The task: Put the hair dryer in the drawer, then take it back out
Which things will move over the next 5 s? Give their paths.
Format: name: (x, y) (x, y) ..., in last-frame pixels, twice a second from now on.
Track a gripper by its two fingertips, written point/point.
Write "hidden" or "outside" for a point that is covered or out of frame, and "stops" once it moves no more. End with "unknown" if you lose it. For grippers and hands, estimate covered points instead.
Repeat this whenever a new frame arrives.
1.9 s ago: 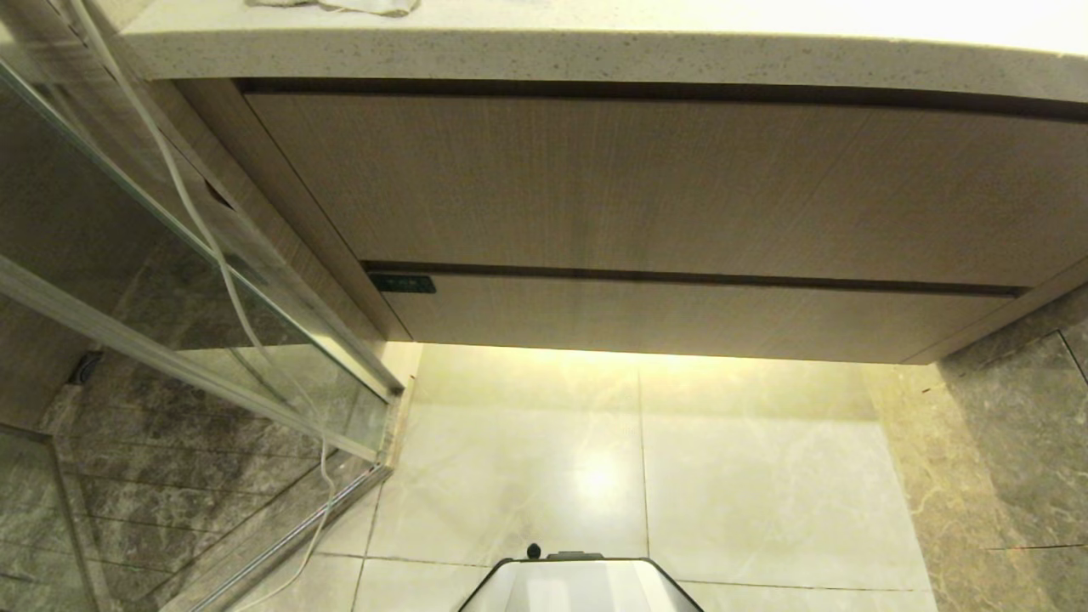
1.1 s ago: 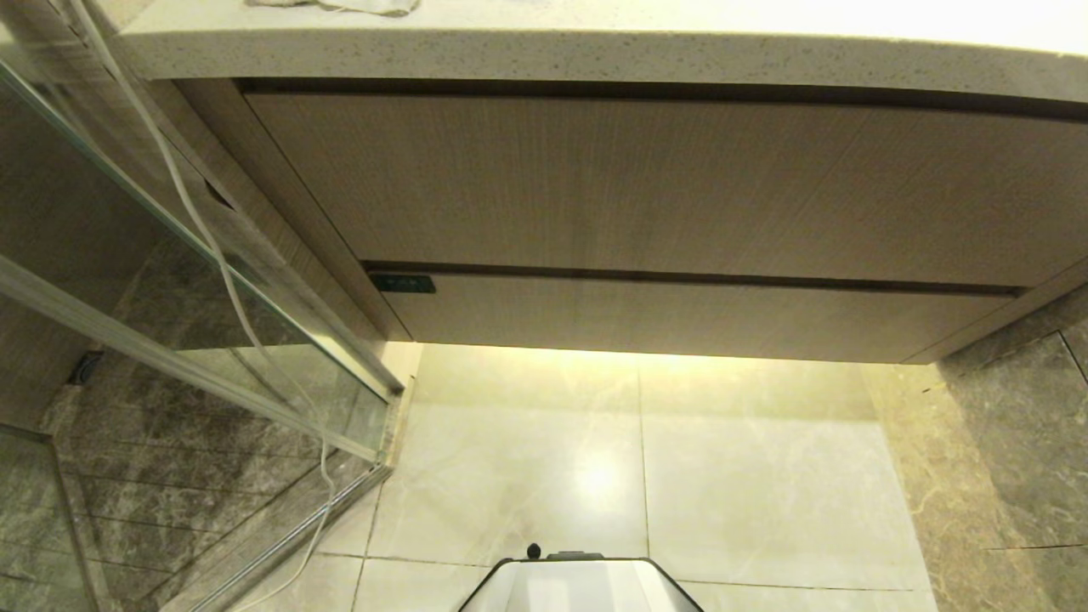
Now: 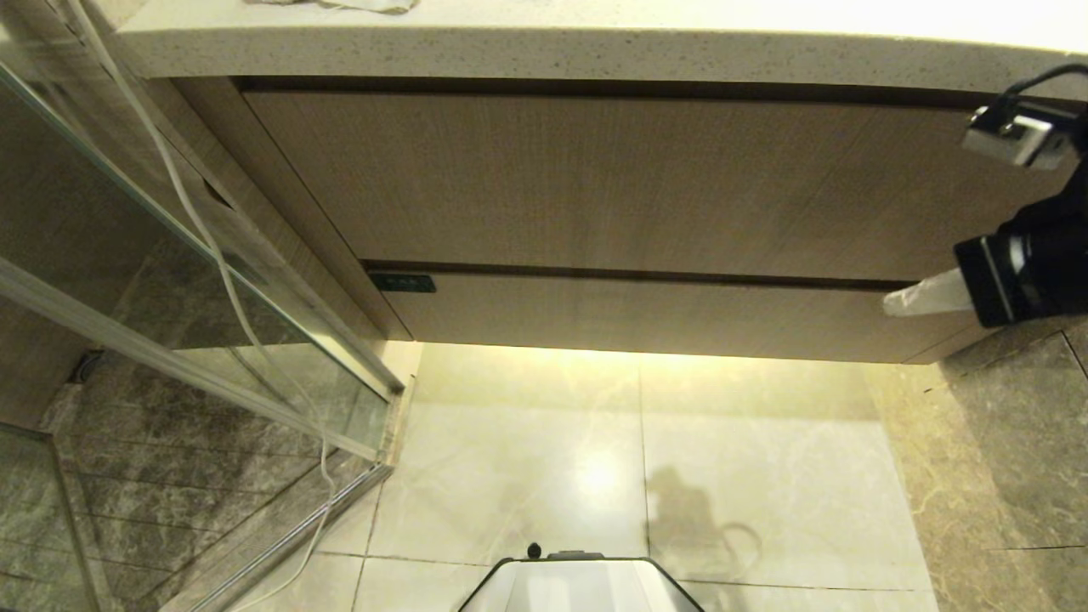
robot's right gripper: (888, 307)/(891, 306) (867, 437)/(887, 422) (840, 522)/(856, 451) (761, 450)/(782, 366) (739, 396)/(764, 315) (736, 384)/(752, 307) (741, 373)/(753, 300) (738, 360)/(753, 291) (737, 356)/(752, 289) (732, 348)/(748, 283) (725, 336)/(743, 273)

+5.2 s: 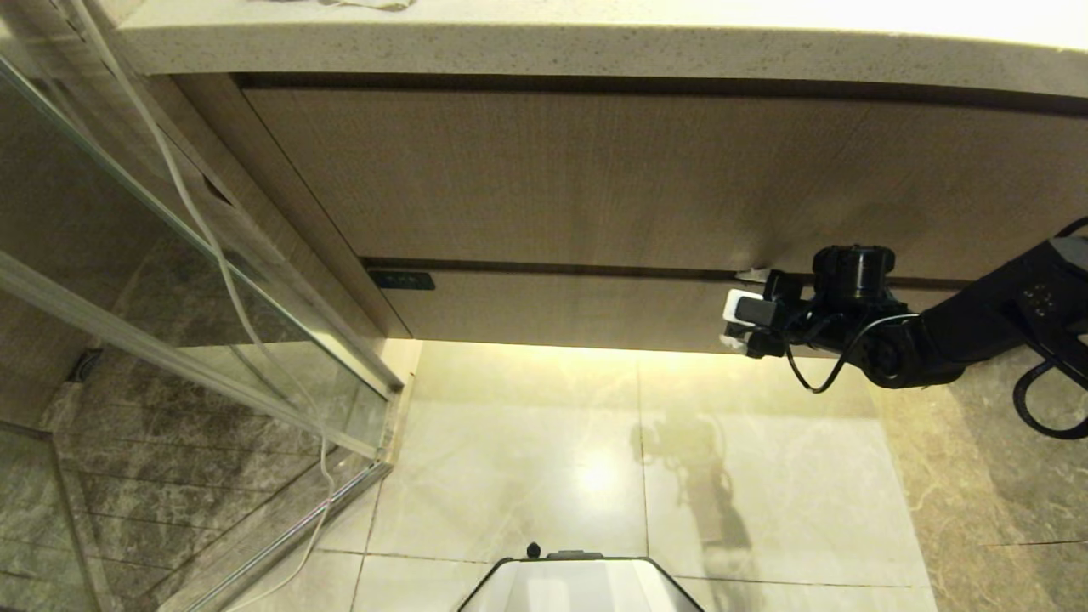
wooden drawer: (678, 315) (680, 313) (680, 319) (680, 331) (683, 355) (683, 354) (681, 360) (679, 366) (677, 372) (675, 388) (674, 403)
robot's right gripper: (723, 333)/(741, 271) (725, 345)/(743, 284) (733, 366)/(749, 304) (743, 390)/(756, 327) (742, 394)/(755, 330) (759, 411)/(773, 342) (798, 405)/(820, 327) (869, 373)/(894, 338) (962, 429)/(965, 428) outside outside

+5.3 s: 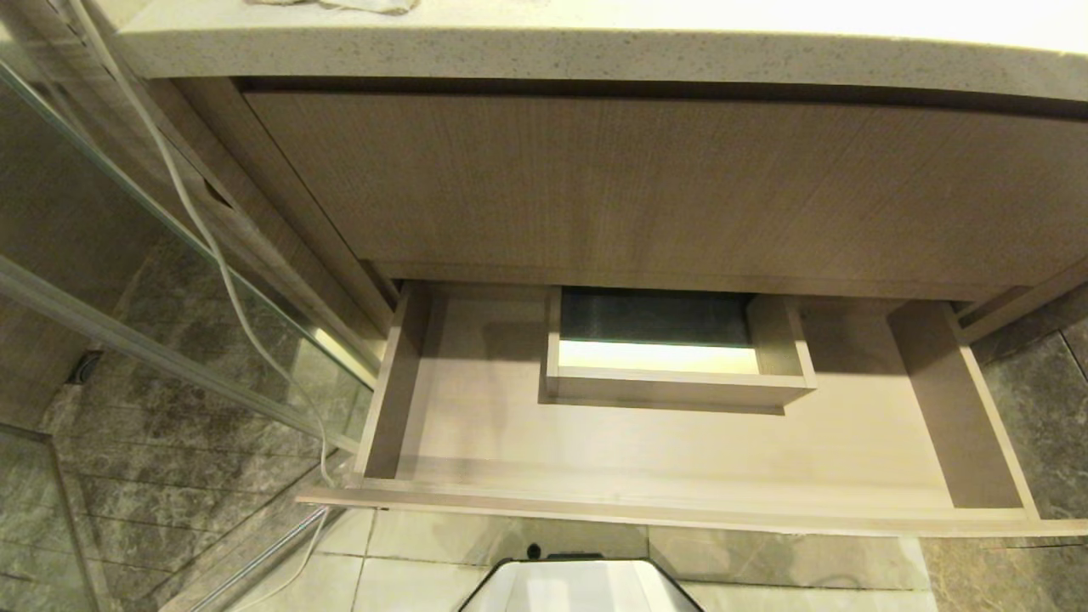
wooden drawer: (673, 413) (673, 424) (673, 428) (673, 428) (673, 428) (673, 428) (673, 428) (676, 434) (678, 439) (669, 440) (608, 439)
white hair dryer: hidden hidden hidden hidden hidden hidden hidden hidden (1065, 35) (1051, 43) (897, 46)

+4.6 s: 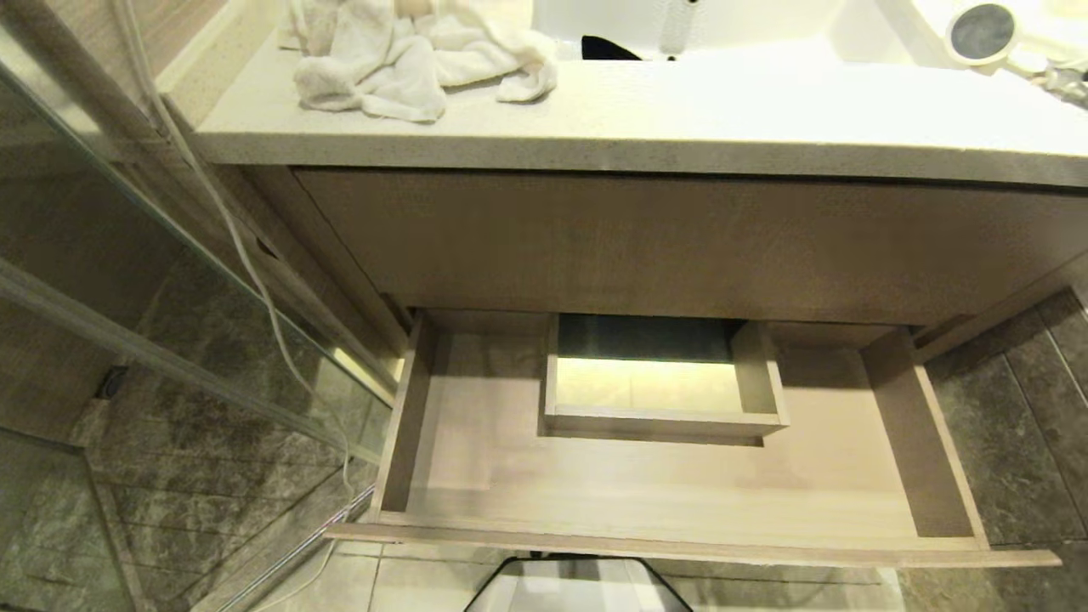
wooden drawer: (665, 440) (598, 439) (597, 437) (595, 439) (594, 443) stops
white hair dryer: (1044, 46) (872, 46) (869, 48) (854, 62) (836, 96) (822, 118) (815, 129) stops

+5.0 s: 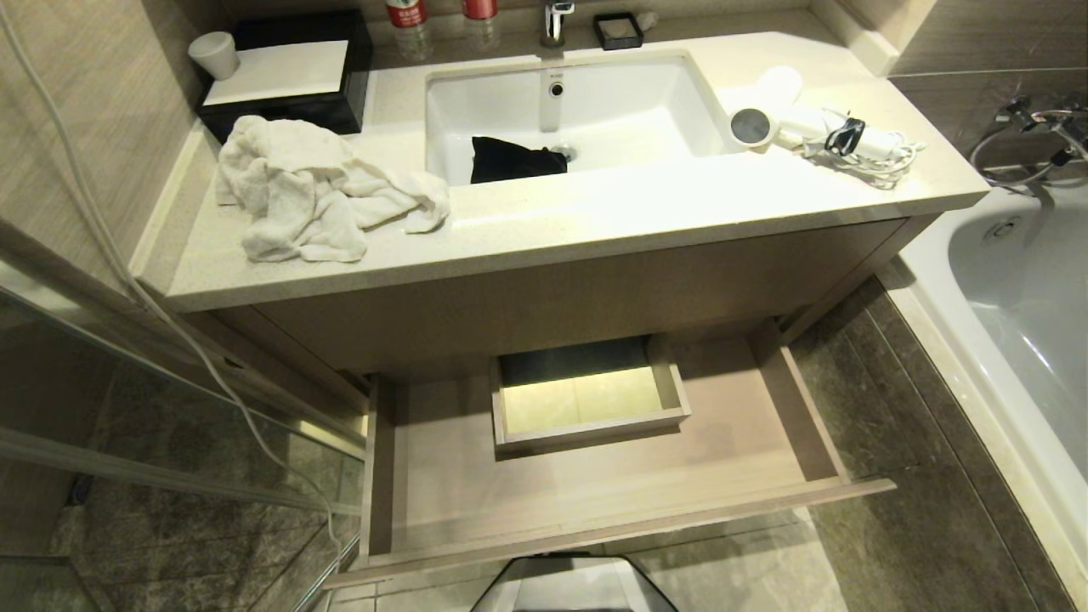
wooden drawer: (592, 447) (592, 447) (592, 447) (592, 447) (592, 447) (592, 447) (592, 447) (592, 447) (592, 447) (596, 474) (600, 502)
white hair dryer: (814, 131) (814, 131) (814, 131) (814, 131) (814, 131) (814, 131) (814, 131) (814, 131) (814, 131) (834, 161) (854, 191)

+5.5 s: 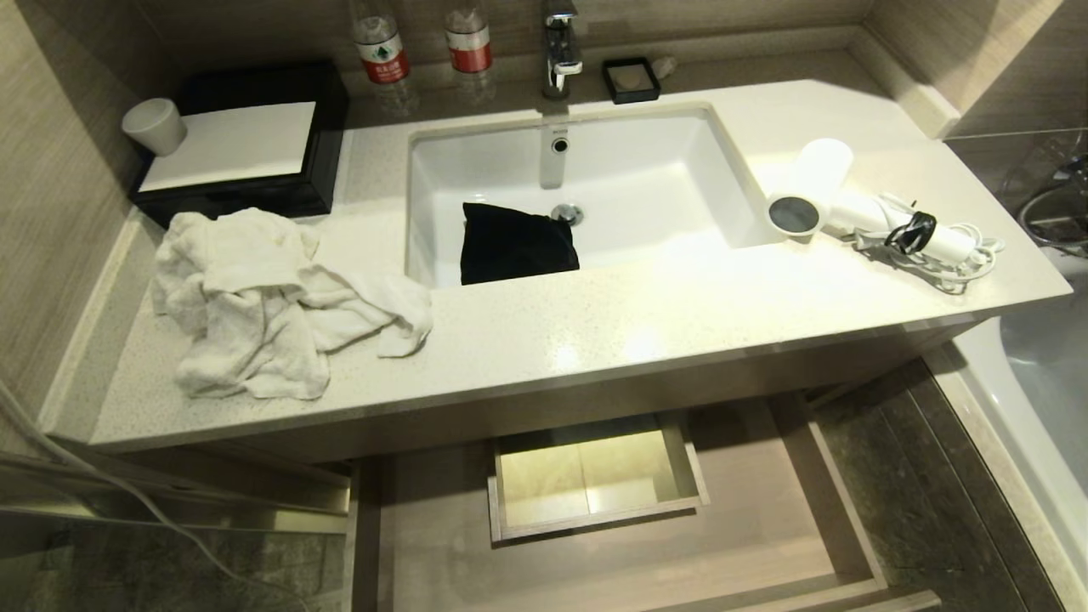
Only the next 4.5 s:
wooden drawer: (604, 527) (605, 567) (605, 578) stops
white hair dryer: (872, 219) (900, 265) (906, 279) (906, 279) (906, 279) (907, 279) (909, 279) (910, 278) (911, 272) (913, 262)
robot's right gripper: outside outside outside outside outside outside (1052, 391)/(1055, 389) (995, 327)/(997, 326) (949, 323)/(961, 301) (942, 332)/(966, 288)

